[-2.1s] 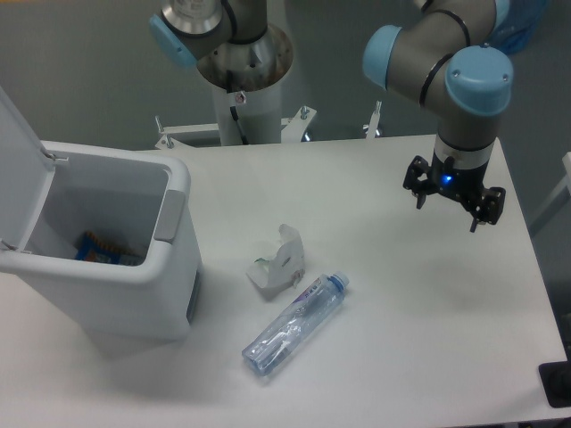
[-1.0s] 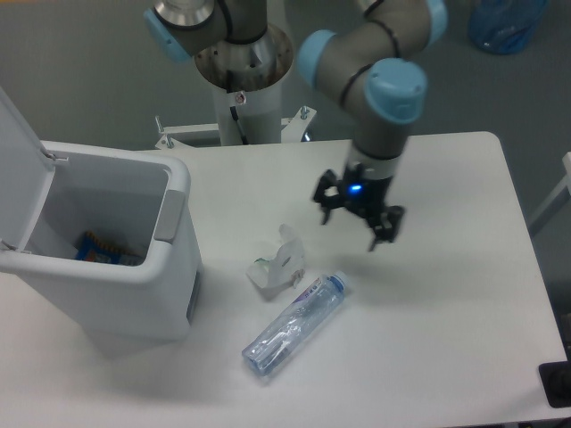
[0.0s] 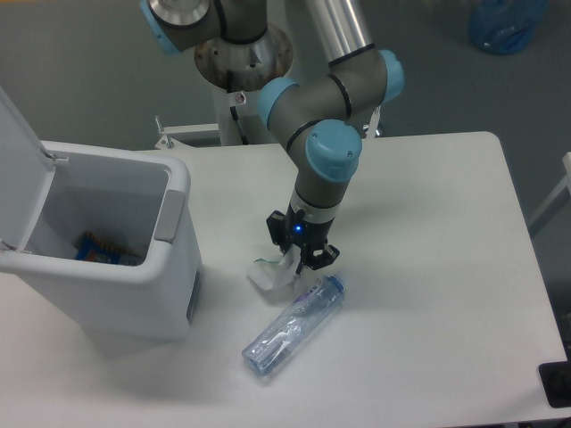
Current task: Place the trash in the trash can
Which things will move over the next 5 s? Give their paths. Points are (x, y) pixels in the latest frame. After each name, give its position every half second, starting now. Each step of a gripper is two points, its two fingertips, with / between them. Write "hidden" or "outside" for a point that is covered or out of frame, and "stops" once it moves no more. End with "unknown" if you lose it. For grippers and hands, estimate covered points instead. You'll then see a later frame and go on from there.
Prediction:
crumpled white plastic wrapper: (277, 267) (277, 260) (271, 264) (229, 254) (132, 220) (112, 219) (123, 257) stops
gripper: (293, 266)/(293, 266) (302, 261)/(302, 261) (308, 265)/(308, 265) (269, 255)/(269, 255) (166, 219)/(166, 219) (158, 225)/(105, 178) (208, 242)/(151, 198) (315, 333)/(260, 306) (326, 356)/(276, 332) (301, 371)/(254, 344) (283, 376)/(241, 349)

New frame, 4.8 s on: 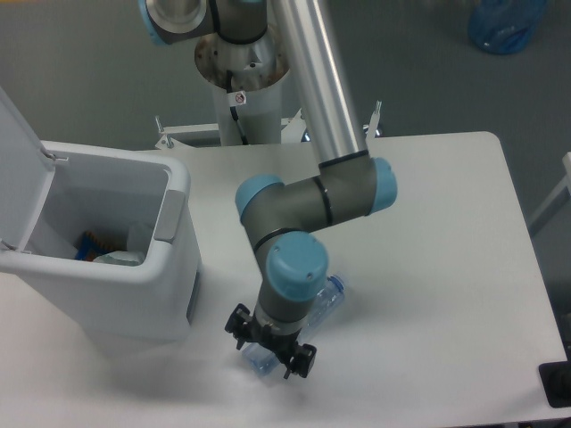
clear plastic bottle: (295, 325) (295, 325) (299, 327) (301, 325) (293, 310) (235, 259) (149, 198) (75, 183) (77, 196) (100, 229) (123, 266)
gripper: (288, 376)/(244, 349) (282, 376)/(240, 349) (270, 374)/(260, 368) (277, 383)/(269, 378) (285, 349)/(276, 344) (242, 294)/(235, 289) (120, 187)/(114, 177) (14, 171)/(9, 159) (15, 175)/outside (71, 209)/(39, 144) (333, 278)/(274, 241)

